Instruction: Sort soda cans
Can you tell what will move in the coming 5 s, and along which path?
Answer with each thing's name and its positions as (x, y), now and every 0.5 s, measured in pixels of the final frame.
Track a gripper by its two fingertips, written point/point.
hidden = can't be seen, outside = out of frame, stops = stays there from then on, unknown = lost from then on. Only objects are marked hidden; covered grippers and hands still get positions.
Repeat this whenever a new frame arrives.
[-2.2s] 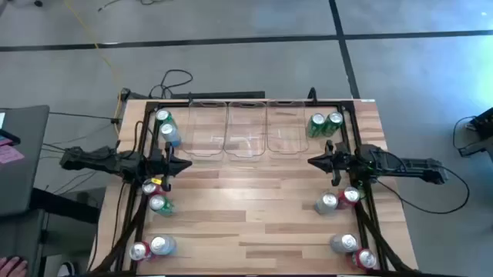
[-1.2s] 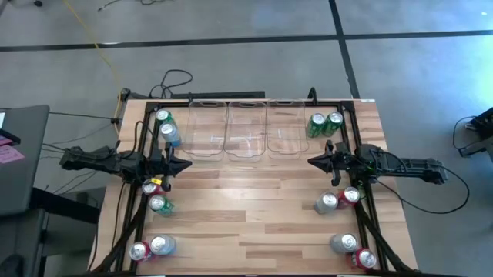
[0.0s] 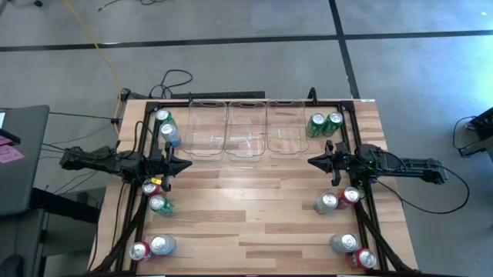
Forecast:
robot's left gripper: (193, 164)/(193, 164) (193, 164)/(193, 164) (193, 163)/(193, 163) (191, 156)/(191, 159) (183, 140)/(183, 152) (169, 123)/(174, 132) (172, 126)/(180, 135) (156, 127)/(174, 134) (155, 122)/(175, 129) (158, 124)/(176, 130) (163, 129)/(179, 136)
robot's right gripper: (308, 162)/(308, 161) (309, 161)/(309, 159) (324, 145)/(323, 144) (327, 141)/(326, 139) (325, 137)/(327, 129) (313, 131)/(318, 121) (302, 133)/(306, 125) (300, 143)/(303, 134) stops

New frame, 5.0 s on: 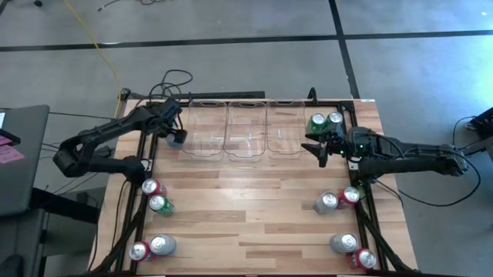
silver and blue soda can: (171, 135) (172, 134) (173, 132) (192, 119) (204, 113) (204, 115) stops
robot's left gripper: (163, 129)/(179, 136) (164, 129)/(177, 134) (163, 124)/(176, 129) (182, 106)/(195, 112) (197, 105)/(208, 113) (197, 108)/(207, 115) (194, 106)/(208, 116) (194, 92)/(209, 105) (205, 124)/(212, 143) (217, 151)/(219, 172) (226, 150)/(227, 173)
robot's right gripper: (301, 144)/(305, 136) (301, 144)/(305, 135) (301, 144)/(305, 135) (300, 142)/(304, 134) (297, 148)/(302, 138) (295, 149)/(301, 140) (294, 148)/(299, 138) (295, 151)/(298, 140) (299, 173)/(298, 162) (311, 196)/(312, 187) (318, 192)/(323, 183)

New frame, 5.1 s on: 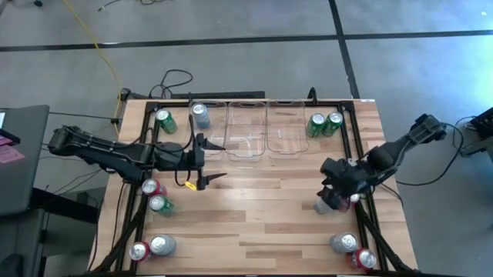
silver and blue soda can: (326, 203) (326, 203) (326, 203) (326, 203) (326, 203) (326, 203) (326, 202) (318, 202) (294, 203) hidden (247, 186)
robot's left gripper: (226, 149)/(227, 173) (225, 154)/(227, 176) (225, 153)/(227, 175) (224, 154)/(226, 176) (224, 154)/(226, 176) (224, 154)/(226, 176) (224, 154)/(226, 176) (224, 154)/(226, 176) (222, 155)/(224, 177) (222, 160)/(222, 182) (225, 171)/(223, 194)
robot's right gripper: (317, 196)/(323, 185) (328, 205)/(335, 193) (329, 205)/(334, 192) (326, 207)/(333, 191) (325, 204)/(333, 187) (329, 206)/(337, 190) (326, 206)/(334, 191) (320, 207)/(327, 193) (290, 202)/(294, 187) (264, 202)/(263, 186) (245, 190)/(243, 173)

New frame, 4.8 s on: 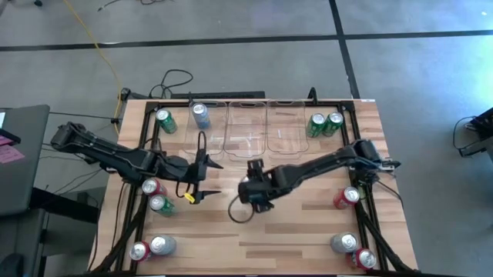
silver and blue soda can: (249, 186) (244, 185) (244, 185) (245, 185) (246, 184) (247, 184) (238, 162) (228, 140) (218, 119) stops
robot's left gripper: (223, 169)/(221, 191) (226, 171)/(224, 193) (238, 175)/(237, 196) (243, 169)/(243, 189) (245, 172)/(245, 188) (248, 173)/(247, 188) (231, 152)/(233, 168) (209, 114)/(216, 127) (214, 107)/(222, 118) stops
robot's right gripper: (250, 192)/(248, 176) (244, 190)/(242, 169) (254, 192)/(253, 170) (269, 189)/(274, 168) (269, 191)/(274, 172) (269, 192)/(274, 174) (270, 192)/(274, 175) (269, 186)/(275, 169) (271, 181)/(278, 165) stops

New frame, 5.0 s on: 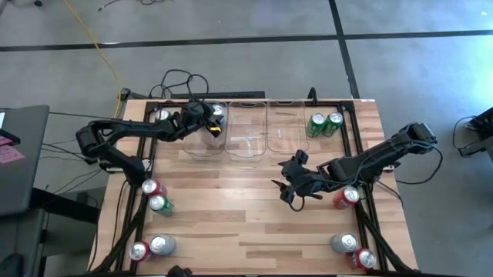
robot's left gripper: (214, 105)/(223, 115) (211, 98)/(223, 112) (202, 118)/(212, 134) (215, 136)/(220, 155) (222, 144)/(225, 164) stops
robot's right gripper: (272, 181)/(279, 164) (272, 179)/(279, 163) (295, 181)/(303, 168) (319, 200)/(330, 187) (341, 224)/(355, 213) (348, 239)/(361, 229) (346, 246)/(359, 234) (342, 246)/(358, 232) (341, 246)/(357, 233) (340, 246)/(354, 234) (322, 227)/(331, 216)

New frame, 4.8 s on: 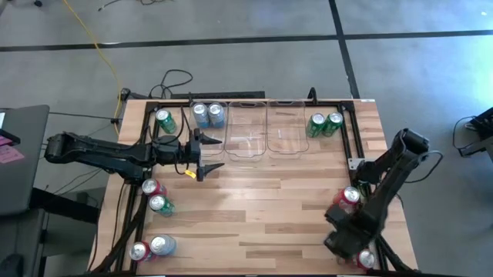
silver and blue soda can: hidden hidden (279, 192) hidden hidden (258, 193) (258, 193) (259, 192) (257, 186) (239, 163) (214, 137)
robot's left gripper: (222, 143)/(225, 163) (222, 144)/(224, 165) (226, 155)/(226, 176) (240, 168)/(238, 189) (243, 173)/(240, 194) (246, 175)/(243, 197) (260, 181)/(257, 202) (264, 181)/(261, 200) (262, 177)/(261, 193) (242, 154)/(243, 171) (210, 120)/(217, 134)
robot's right gripper: (334, 237)/(344, 227) (303, 211)/(311, 199) (278, 191)/(283, 178) (261, 201)/(261, 185) (256, 200)/(255, 178) (259, 203)/(261, 180) (278, 190)/(287, 168) (284, 189)/(296, 168) (283, 181)/(294, 159) (286, 164)/(297, 147) (287, 151)/(297, 135)

